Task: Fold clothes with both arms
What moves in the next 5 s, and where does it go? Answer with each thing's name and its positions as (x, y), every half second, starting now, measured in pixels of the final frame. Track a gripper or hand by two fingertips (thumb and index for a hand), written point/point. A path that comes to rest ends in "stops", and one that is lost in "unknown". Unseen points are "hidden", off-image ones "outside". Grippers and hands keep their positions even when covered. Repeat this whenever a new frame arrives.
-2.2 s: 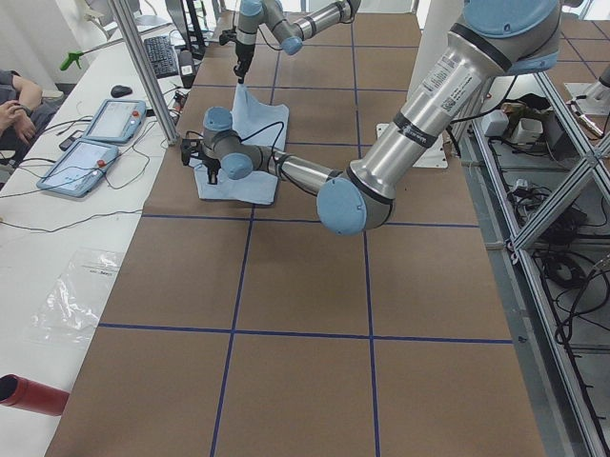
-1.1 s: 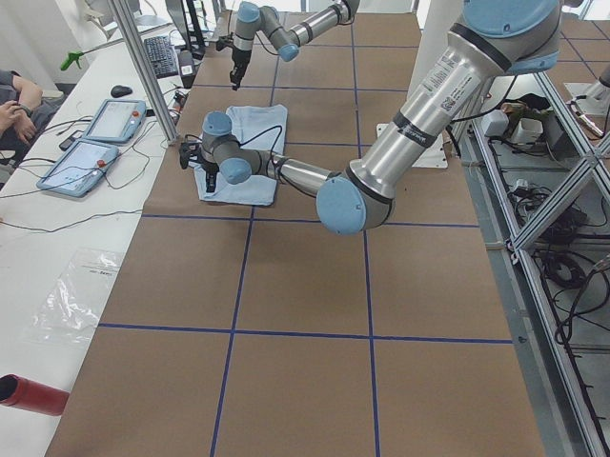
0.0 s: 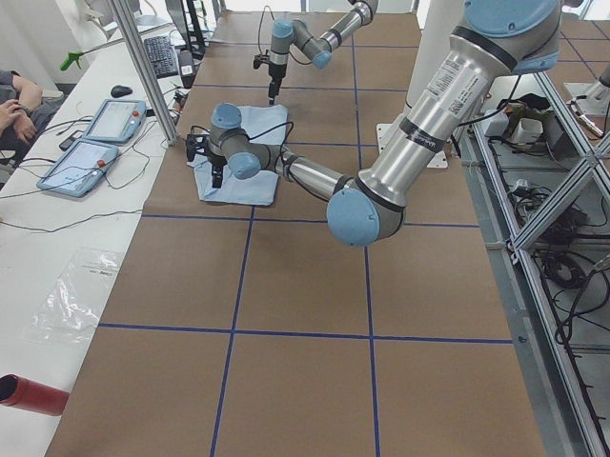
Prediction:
light blue shirt: (242, 156) (242, 156) (242, 156) (242, 156) (242, 156) (242, 156) (243, 155) (244, 154) (259, 144) (287, 127) (309, 118)
robot's left gripper: (215, 187)/(216, 165) (216, 185)/(216, 163) (216, 186)/(216, 164) (216, 186)/(216, 164) (216, 187)/(216, 165) (217, 187)/(216, 166) (217, 187)/(216, 165) (217, 187)/(216, 165) (219, 183)/(218, 161) (225, 176)/(223, 154) (228, 174)/(226, 152)
robot's right gripper: (274, 105)/(278, 97) (282, 111)/(285, 103) (282, 110)/(283, 106) (281, 109)/(282, 105) (281, 109)/(282, 106) (282, 112)/(283, 107) (282, 111)/(283, 109) (283, 106)/(283, 106) (300, 90)/(300, 90) (330, 79)/(330, 78) (376, 84)/(376, 84)

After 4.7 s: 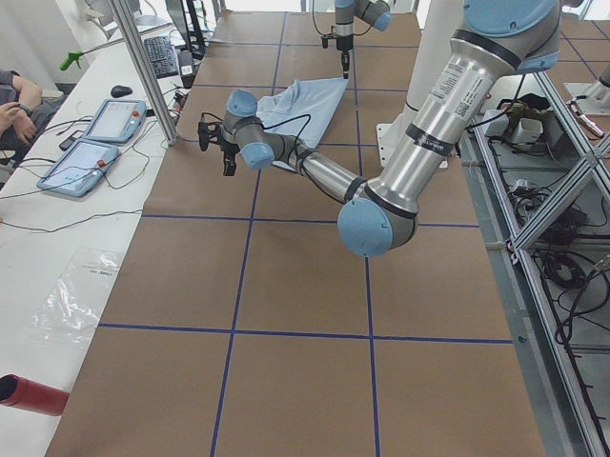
light blue shirt: (297, 121) (317, 116) (324, 115) (325, 117) (325, 117) (325, 117) (325, 117) (325, 117) (318, 120) (306, 128) (293, 135)
green-handled reacher stick: (112, 44) (112, 44) (112, 44) (112, 44) (112, 44) (112, 44) (112, 44) (112, 44) (99, 43) (74, 42) (49, 40)
hand on the right: (16, 106)/(13, 111) (14, 107)/(11, 113) (14, 108)/(11, 115) (14, 109)/(11, 115) (15, 109)/(13, 115) (28, 87)/(26, 89) (47, 49)/(48, 43) (70, 46)/(77, 41) (72, 48)/(79, 44) (56, 37)/(57, 32) (40, 25)/(35, 21)
hand on the left: (17, 103)/(24, 110) (22, 104)/(29, 112) (24, 106)/(30, 113) (23, 107)/(30, 114) (24, 109)/(32, 116) (28, 117)/(35, 124) (35, 129)/(39, 136) stops
robot's left gripper: (226, 175)/(225, 152) (229, 173)/(227, 151) (241, 168)/(239, 146) (287, 155)/(282, 135) (314, 155)/(308, 138) (313, 162)/(306, 148) (312, 164)/(306, 152) (310, 158)/(309, 156) (300, 156)/(300, 156) (265, 165)/(265, 165) (234, 160)/(234, 160)
robot's right gripper: (348, 79)/(348, 79) (387, 86)/(387, 86) (378, 90)/(376, 86) (342, 77)/(341, 72) (325, 73)/(325, 68) stops

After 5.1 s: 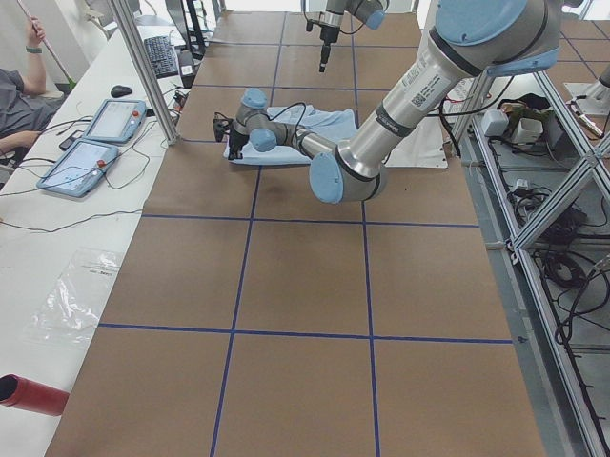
light blue shirt: (291, 137) (281, 139) stops
robot's left gripper: (229, 159)/(229, 159) (216, 157)/(216, 157) (214, 156)/(214, 154) (208, 158)/(207, 139) (229, 160)/(228, 140) (251, 153)/(250, 132) (255, 155)/(254, 134) (256, 155)/(255, 134) (260, 153)/(259, 132) stops
robot's right gripper: (322, 73)/(323, 68) (322, 73)/(323, 68) (322, 74)/(323, 69) (320, 78)/(320, 73) (320, 98)/(320, 90) (325, 122)/(323, 109) (329, 129)/(325, 115) (328, 127)/(324, 113) (326, 114)/(321, 99) (324, 98)/(319, 83) (308, 106)/(304, 91)

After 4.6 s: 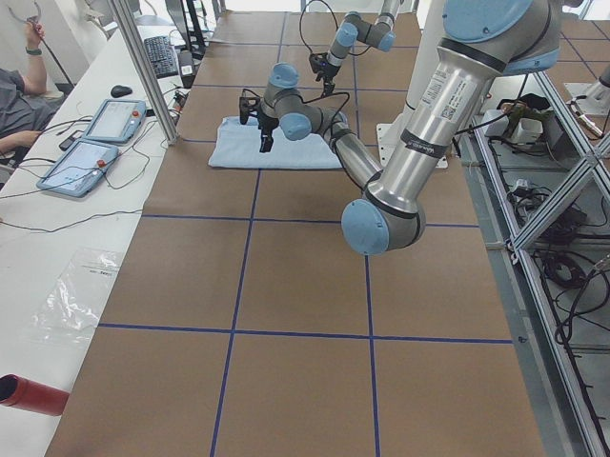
robot's left gripper: (262, 152)/(261, 131) (262, 154)/(261, 133) (295, 156)/(291, 136) (336, 157)/(329, 139) (344, 166)/(336, 149) (347, 169)/(340, 154) (347, 168)/(343, 158) (346, 165)/(344, 160) (346, 155)/(346, 155) (348, 147)/(348, 147) (348, 145)/(348, 145)
robot's right gripper: (323, 98)/(318, 83) (307, 106)/(303, 92) (310, 102)/(306, 90) (316, 101)/(314, 91) (316, 101)/(315, 90) (317, 101)/(316, 91) (317, 100)/(316, 90) (317, 100)/(316, 90) (320, 101)/(321, 91) (332, 112)/(338, 103) (343, 123)/(350, 113)

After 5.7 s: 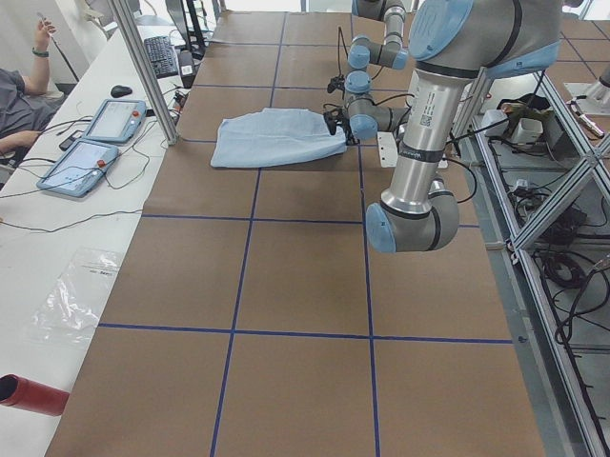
light blue shirt: (278, 138) (278, 138) (278, 138) (278, 138) (279, 138) (282, 138) (285, 138) (295, 140) (309, 142) (302, 143) (296, 144)
robot's left gripper: (348, 145)/(348, 144) (348, 145)/(348, 145) (348, 145)/(347, 145) (347, 146)/(347, 145) (347, 146)/(347, 146) (346, 145)/(346, 144) (350, 138)/(349, 137) (371, 129)/(370, 129) (372, 125)/(372, 125) (336, 127)/(336, 127) (304, 137)/(304, 137)
robot's right gripper: (344, 128)/(352, 117) (344, 129)/(352, 118) (344, 130)/(352, 119) (344, 131)/(351, 121) (346, 127)/(347, 125) (345, 122)/(345, 122) (346, 113)/(346, 113) (361, 102)/(361, 102) (363, 98)/(363, 98) (331, 100)/(331, 100) (297, 106)/(297, 106)

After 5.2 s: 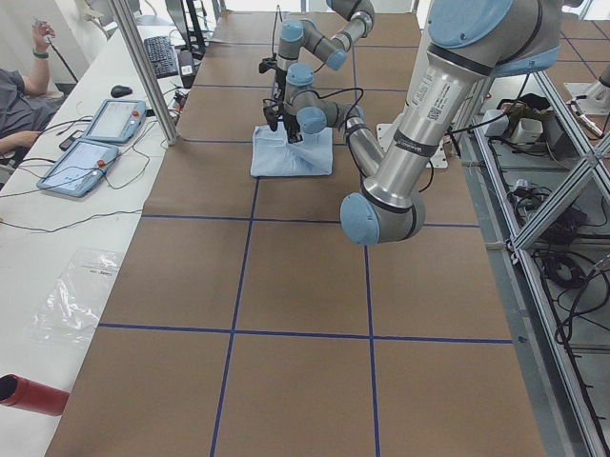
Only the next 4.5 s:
green-handled reacher stick: (55, 49) (57, 49) (59, 49) (61, 50) (64, 53) (70, 59) stops
hand on the right: (47, 29)/(43, 23) (49, 29)/(45, 23) (51, 29)/(47, 24) (54, 31)/(50, 25) (59, 35)/(55, 29) (67, 44)/(63, 38) (69, 46)/(65, 40) (69, 46)/(65, 40) (68, 47)/(70, 42) (67, 50)/(75, 45)
robot's left gripper: (291, 143)/(291, 143) (272, 151)/(271, 151) (265, 157)/(265, 157) (263, 158)/(263, 157) (261, 158)/(261, 158) (259, 165)/(252, 149) (251, 172)/(244, 152) (230, 195)/(231, 173) (212, 242)/(224, 220) (224, 291)/(243, 266)
robot's right gripper: (283, 112)/(283, 112) (270, 118)/(270, 118) (265, 121)/(265, 121) (263, 123)/(263, 123) (259, 123)/(259, 123) (250, 123)/(257, 117) (246, 108)/(254, 99) (258, 67)/(262, 56) (275, 38)/(274, 27) (295, 19)/(291, 10)

